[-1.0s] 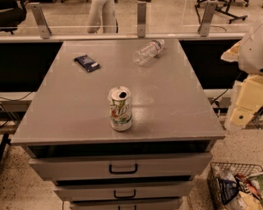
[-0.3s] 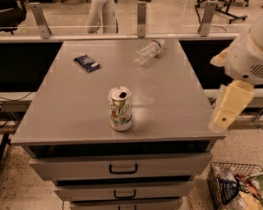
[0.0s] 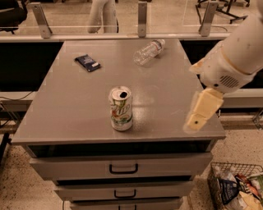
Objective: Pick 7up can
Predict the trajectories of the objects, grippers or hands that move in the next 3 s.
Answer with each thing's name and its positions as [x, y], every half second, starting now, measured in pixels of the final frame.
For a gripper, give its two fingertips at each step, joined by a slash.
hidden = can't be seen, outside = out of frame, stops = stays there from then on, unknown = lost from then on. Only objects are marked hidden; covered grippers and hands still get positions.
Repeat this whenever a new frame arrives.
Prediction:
white and green 7up can: [120, 109] [120, 109] [120, 109] [120, 109] [120, 109] [120, 107] [124, 100]
robot gripper: [189, 130]/[191, 69] [167, 131]/[172, 77] [149, 132]/[156, 83] [133, 135]/[141, 87] [115, 133]/[122, 92] [109, 122]/[115, 97] [111, 110]/[116, 94]

